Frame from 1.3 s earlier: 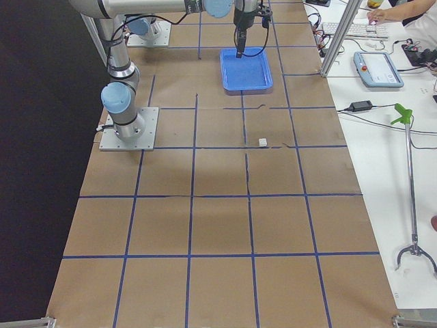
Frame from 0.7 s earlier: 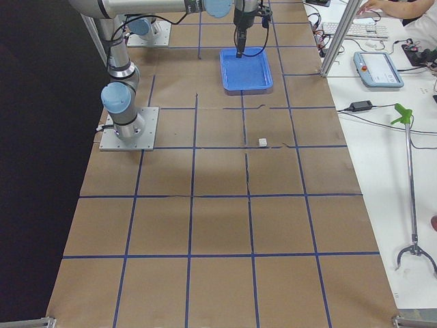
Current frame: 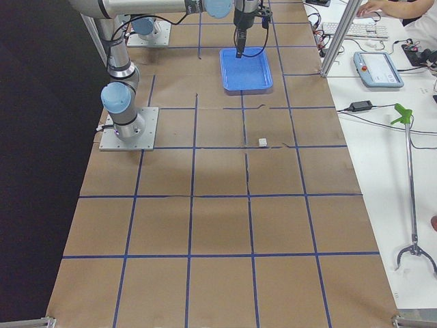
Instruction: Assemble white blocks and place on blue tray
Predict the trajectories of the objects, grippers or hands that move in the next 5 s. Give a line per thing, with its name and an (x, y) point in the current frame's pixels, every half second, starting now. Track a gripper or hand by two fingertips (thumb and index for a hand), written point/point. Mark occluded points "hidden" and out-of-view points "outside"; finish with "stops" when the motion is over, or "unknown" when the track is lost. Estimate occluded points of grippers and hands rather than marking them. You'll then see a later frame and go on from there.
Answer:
small white block: hidden hidden hidden (247, 26) (247, 26) (247, 26) (249, 24) (252, 21) (247, 39) (243, 53) (242, 60)
robot's left gripper: outside outside (241, 1)/(241, 9) (247, 13)/(246, 21) (247, 20)/(246, 27) (247, 24)/(245, 29) (249, 23)/(247, 26) (253, 23)/(249, 25) (249, 39)/(244, 41) (246, 54)/(241, 55) (244, 65)/(238, 66)
robot's right gripper: (239, 44)/(238, 58) (239, 44)/(242, 58) (240, 49)/(251, 62) (243, 70)/(262, 78) (255, 98)/(276, 99) (262, 121)/(283, 119) (260, 136)/(280, 136) (254, 140)/(272, 139) (252, 140)/(270, 140) (252, 142)/(268, 141) (257, 144)/(266, 144)

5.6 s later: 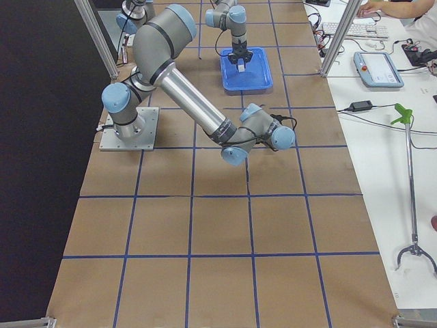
robot's left gripper: (245, 67)/(238, 68) (249, 62)/(237, 64) (245, 40)/(232, 42) (236, 12)/(224, 18) outside/(223, 3) outside outside stops
robot's right gripper: (261, 141)/(269, 141) (265, 125)/(273, 125) (265, 105)/(272, 105) (258, 83)/(265, 83) (251, 71)/(258, 70) (247, 70)/(253, 70) (244, 74)/(250, 74) (241, 75)/(247, 75) stops

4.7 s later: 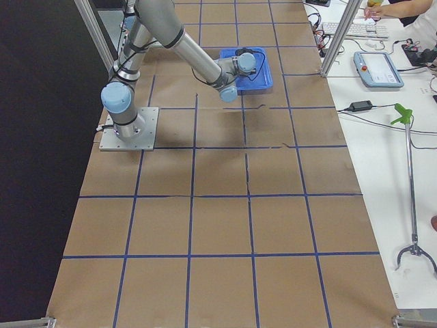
human hand: (370, 15)/(365, 18) (371, 11)/(365, 12) (371, 8)/(366, 7) stops
robot's right gripper: (239, 74)/(245, 74) (239, 74)/(244, 74) (238, 74)/(245, 74) (238, 74)/(246, 74) (238, 74)/(246, 74) (238, 73)/(248, 73) (239, 68)/(255, 70) (241, 65)/(256, 71) (244, 61)/(257, 71) (241, 55)/(248, 68) (236, 46)/(238, 59)

